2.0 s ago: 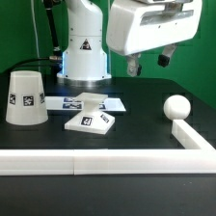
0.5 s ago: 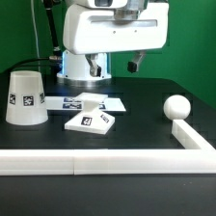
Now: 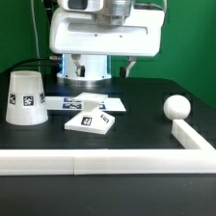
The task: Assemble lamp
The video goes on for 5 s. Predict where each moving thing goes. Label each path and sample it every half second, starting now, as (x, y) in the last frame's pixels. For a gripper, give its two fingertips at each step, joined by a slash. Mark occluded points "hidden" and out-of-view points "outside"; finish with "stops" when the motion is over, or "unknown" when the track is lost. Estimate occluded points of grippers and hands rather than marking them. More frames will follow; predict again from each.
white lamp base: (90, 116) (90, 116) (90, 116) (90, 116) (92, 116) (94, 116) (101, 118) (121, 127) (138, 132) (155, 137) (162, 139)
gripper: (84, 76)/(119, 77) (84, 80)/(119, 84) (75, 88)/(110, 91) (73, 98)/(108, 100) (74, 100)/(108, 103) (80, 100)/(106, 102) (85, 101)/(112, 102) (107, 113)/(136, 112) (135, 122)/(166, 120) (150, 127)/(182, 125) (145, 127)/(186, 124)

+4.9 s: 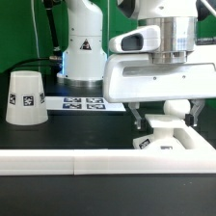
gripper: (145, 128)/(187, 125) (140, 100)/(179, 100) (145, 96)/(181, 96) (151, 99)/(187, 99) (154, 100)/(187, 100) (154, 100)/(187, 100) (155, 97)/(188, 99) (154, 94)/(187, 98) (155, 97)/(186, 102) (163, 100)/(195, 104) (164, 104)/(196, 108)

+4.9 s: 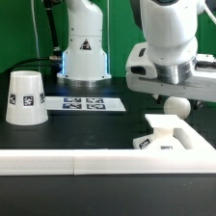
white light bulb: (177, 108) (177, 108) (176, 107) (170, 103) (159, 94) (155, 84) (158, 76) (168, 76) (171, 76) (166, 72) (162, 70)
gripper: (163, 103)/(195, 108) (164, 106)/(195, 110) (162, 108)/(192, 113) (162, 109)/(187, 113) (146, 92)/(173, 94) (145, 94)/(172, 96) (141, 79)/(173, 77) (152, 79)/(185, 76) (155, 69)/(188, 65) (153, 69)/(186, 67) (148, 62)/(180, 63)

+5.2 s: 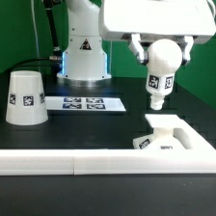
white light bulb: (162, 70) (171, 72) (173, 78) (172, 80) (173, 81) (170, 88) (170, 87) (170, 87) (169, 87) (166, 87) (167, 88)
gripper: (148, 62)/(180, 63) (156, 63)/(189, 65) (157, 70)/(190, 71) (158, 71)/(191, 72) (158, 72)/(191, 74) (157, 80)/(189, 81) (156, 79)/(187, 81) (153, 82)/(190, 83) (152, 72)/(189, 73) (151, 73)/(188, 72) (147, 81)/(184, 76)

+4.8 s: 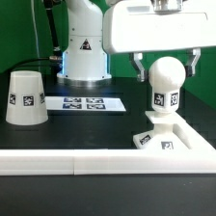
gripper: (148, 79)/(186, 76) (150, 82)/(187, 77) (152, 82)/(183, 77) (151, 81)/(185, 78) (152, 80)/(187, 80) (156, 79)/(185, 82) (155, 80)/(183, 84) (153, 82)/(195, 81) (150, 84)/(194, 81) (152, 87)/(187, 81) (159, 87)/(183, 81)

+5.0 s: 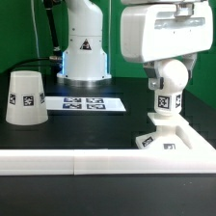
white light bulb: (169, 89) (169, 89) (168, 90) (171, 90) (170, 90) (169, 90) (169, 91) (172, 92) stops
gripper: (159, 87)/(183, 81) (162, 88)/(175, 81) (160, 87)/(169, 81) (157, 87)/(180, 83) (152, 86)/(185, 84) (149, 85)/(186, 85) (153, 85)/(187, 86) (152, 85)/(193, 87) (150, 86)/(195, 85) (152, 87)/(191, 84) (164, 90)/(189, 85)

